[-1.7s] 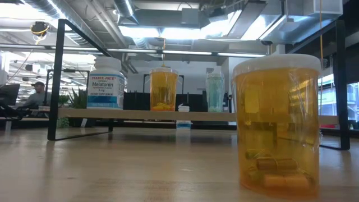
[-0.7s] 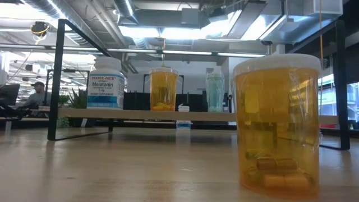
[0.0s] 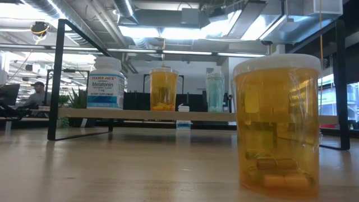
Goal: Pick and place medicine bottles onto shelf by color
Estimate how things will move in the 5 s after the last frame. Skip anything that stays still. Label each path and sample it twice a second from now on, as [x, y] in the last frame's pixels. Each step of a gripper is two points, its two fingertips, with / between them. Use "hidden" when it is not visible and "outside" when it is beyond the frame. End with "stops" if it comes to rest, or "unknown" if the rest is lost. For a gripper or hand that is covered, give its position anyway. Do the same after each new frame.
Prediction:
orange pill bottle with white cap: [277, 125] [277, 125] [277, 125] [277, 125] [277, 125] [277, 125] [277, 125] [277, 125] [265, 122] [235, 107] [199, 84]
robot's right gripper: outside outside outside outside outside/[229, 35] outside/[243, 56] [317, 59]/[247, 87] [312, 99]/[243, 106] [285, 99]/[247, 105] [247, 89]/[229, 99] [192, 39]/[195, 67]

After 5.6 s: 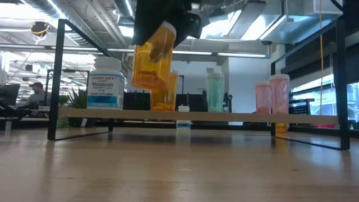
orange pill bottle with white cap: [154, 55] [156, 67] [161, 77] [165, 83] [173, 88] [173, 88] [173, 88] [171, 87] [168, 86] [168, 89] [169, 92]
orange pill bottle with white cap: [164, 90] [164, 90] [166, 91] [170, 94] [176, 96] stops
robot's right gripper: [137, 35]/[152, 54] [137, 50]/[151, 64] [147, 65]/[159, 73] [152, 73]/[163, 76] [162, 79]/[171, 79] [165, 81]/[173, 81] [163, 78]/[170, 81] [160, 78]/[168, 80] [158, 77]/[166, 80] [158, 78]/[166, 80] [162, 80]/[171, 82]

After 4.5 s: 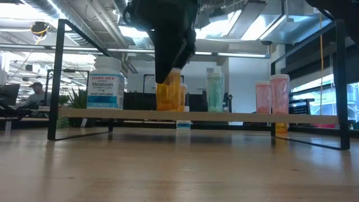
white melatonin bottle: [106, 84] [106, 84] [106, 84] [106, 84] [106, 84] [106, 84] [106, 84] [106, 85] [106, 85] [108, 86] [114, 89]
robot's right gripper: [158, 78]/[166, 80] [161, 80]/[170, 82] [168, 72]/[175, 72] [150, 27]/[159, 36] [91, 31]/[106, 44] [82, 82]/[99, 84] [81, 87]/[99, 88] [85, 97]/[103, 95] [71, 89]/[90, 88] [78, 89]/[95, 85] [88, 92]/[105, 88]

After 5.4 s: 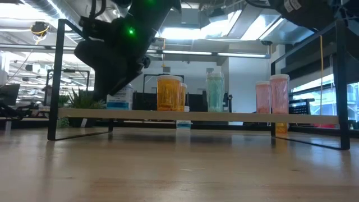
robot's right gripper: [95, 95]/[110, 90] [93, 86]/[107, 81] [96, 10]/[110, 19] outside outside outside outside outside outside outside outside

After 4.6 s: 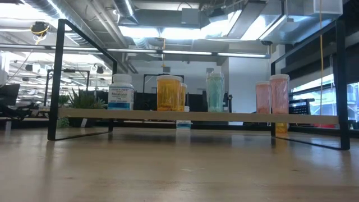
white melatonin bottle: hidden hidden hidden hidden [117, 10] [123, 30] [119, 55] [116, 81] [113, 86] [111, 85] [110, 86]
robot's left gripper: outside outside outside outside [120, 11]/[111, 4] [126, 31]/[118, 25] [125, 66]/[118, 64] [118, 87]/[112, 86] [120, 88]/[112, 86] [119, 86]/[109, 84] [117, 82]/[108, 80]

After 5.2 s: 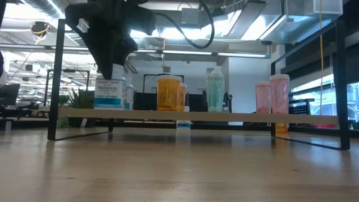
white melatonin bottle: [111, 86] [110, 79] [111, 76] [106, 83] [103, 86] stops
robot's left gripper: [117, 82]/[108, 80] [118, 66]/[110, 62] [121, 68]/[112, 64] [115, 78]/[106, 76] [122, 75]/[113, 73] [134, 39]/[124, 32] outside outside outside outside outside

